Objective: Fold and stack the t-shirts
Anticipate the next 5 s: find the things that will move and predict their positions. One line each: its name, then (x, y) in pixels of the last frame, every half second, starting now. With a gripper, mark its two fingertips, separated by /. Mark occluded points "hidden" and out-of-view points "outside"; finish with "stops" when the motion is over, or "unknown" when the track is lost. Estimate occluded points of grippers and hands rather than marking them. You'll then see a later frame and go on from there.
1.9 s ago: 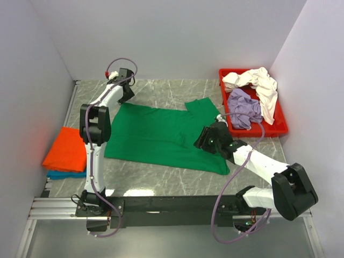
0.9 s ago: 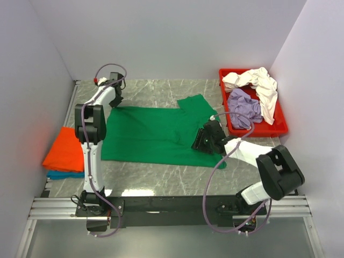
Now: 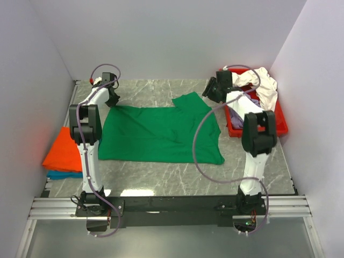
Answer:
green t-shirt: (162, 133) (162, 133) (162, 133) (162, 133) (162, 133) (162, 131) (162, 130) (162, 135) (161, 138) stops
robot's left gripper: (114, 104)/(115, 104) (114, 104)/(114, 104) (114, 103)/(114, 103) (114, 103)/(114, 103) (113, 104)/(114, 103) (113, 102)/(114, 101) (112, 99)/(112, 99) (109, 112)/(109, 112) (107, 122)/(107, 122) (105, 124)/(105, 124) (101, 131)/(104, 126)
robot's right gripper: (202, 94)/(210, 98) (198, 93)/(204, 96) (197, 96)/(202, 99) (199, 99)/(199, 99) (206, 97)/(206, 97) (210, 95)/(210, 95) (213, 97)/(213, 97) (214, 116)/(214, 116) (212, 129)/(212, 129) (212, 132)/(212, 132) (207, 138)/(213, 141)

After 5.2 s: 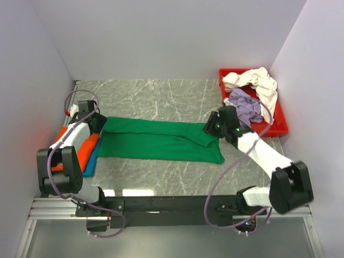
robot's left gripper: (102, 128)/(105, 121) (112, 126)/(116, 119) (113, 127)/(117, 120) (113, 128)/(117, 121) (115, 128)/(119, 122) (131, 129)/(137, 124) (165, 130)/(173, 128) (175, 138)/(183, 138) (177, 140)/(184, 140) (180, 141)/(182, 141) (176, 144)/(176, 144)
robot's right gripper: (203, 129)/(210, 131) (187, 119)/(195, 120) (186, 124)/(192, 124) (188, 127)/(188, 127) (182, 138)/(182, 138) (175, 139)/(179, 139) (207, 127)/(214, 130) (206, 131)/(212, 134) (205, 133)/(209, 135) (206, 135)/(206, 135) (206, 137)/(206, 137)

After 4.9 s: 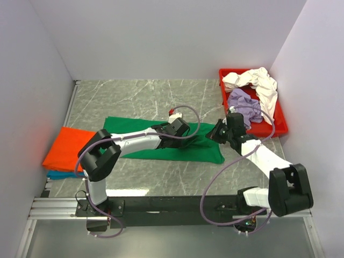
robot's left gripper: (177, 144)/(177, 144) (173, 144)/(173, 144) (176, 145)/(180, 146) (178, 147)/(182, 147) (177, 149)/(182, 149) (180, 148)/(180, 148) (176, 144)/(176, 144) (163, 140)/(169, 140) (164, 131)/(165, 131) (155, 139)/(157, 139) (145, 146)/(145, 146)
robot's right gripper: (206, 136)/(206, 136) (202, 150)/(203, 150) (205, 149)/(207, 149) (206, 149)/(209, 150) (206, 150)/(209, 151) (206, 149)/(209, 151) (206, 149)/(209, 150) (201, 146)/(205, 148) (194, 143)/(199, 144) (195, 146)/(201, 148) (195, 143)/(203, 145)

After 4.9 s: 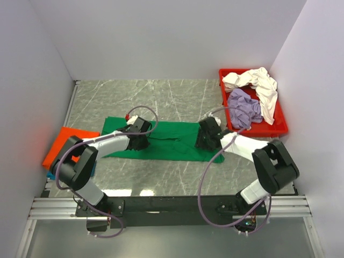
green t-shirt: (160, 140) (161, 141) (163, 152) (164, 153) (167, 154) (169, 149) (168, 146) (169, 146) (169, 146) (168, 144) (166, 138)
robot's left gripper: (145, 146)/(146, 146) (150, 155)/(151, 155) (173, 164)/(175, 163) (150, 168)/(152, 168) (154, 180)/(156, 180) (156, 171)/(160, 169) (153, 112)/(156, 110) (161, 96)/(165, 95) (155, 100)/(160, 99) (157, 98)/(157, 98) (147, 92)/(153, 87)
robot's right gripper: (196, 145)/(204, 147) (190, 131)/(198, 132) (183, 116)/(191, 116) (187, 112)/(196, 113) (183, 121)/(191, 122) (178, 113)/(186, 113) (177, 110)/(187, 111) (186, 109)/(195, 110) (190, 108)/(195, 109) (187, 103)/(187, 103) (186, 93)/(193, 97)

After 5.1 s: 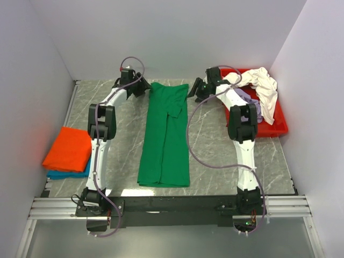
robot's left gripper: (146, 91)/(152, 86) (131, 105)/(137, 98) (125, 156)/(131, 149) (121, 160)/(127, 153) (122, 161)/(129, 154) (124, 162)/(131, 156) (131, 168)/(136, 163) (137, 176)/(143, 171) (144, 184)/(148, 181) (149, 188)/(149, 188) (149, 188)/(149, 188)
robot's right gripper: (187, 96)/(195, 101) (179, 130)/(187, 131) (163, 171)/(170, 169) (151, 178)/(158, 175) (155, 181)/(160, 179) (158, 178)/(158, 178) (161, 184)/(165, 182) (176, 177)/(184, 175) (190, 183)/(196, 183) (188, 186)/(194, 187) (191, 187)/(191, 187)

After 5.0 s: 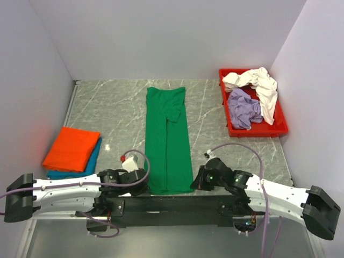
green t-shirt: (168, 141) (167, 132) (167, 124) (167, 120) stops
robot's left gripper: (149, 188)/(149, 188) (147, 167)/(147, 167) (148, 131)/(148, 131) (150, 120)/(150, 120) (150, 115)/(150, 115) (143, 118)/(149, 113) (135, 141)/(138, 138) (143, 142)/(145, 141) (145, 145)/(147, 144) (144, 146)/(146, 145) (146, 146)/(146, 146)
robot's right gripper: (191, 187)/(191, 187) (187, 170)/(187, 170) (186, 133)/(186, 133) (188, 125)/(188, 125) (187, 117)/(187, 117) (187, 115)/(194, 119) (188, 141)/(196, 144) (186, 144)/(193, 146) (185, 144)/(190, 146) (187, 145)/(188, 146) (188, 145)/(188, 145)

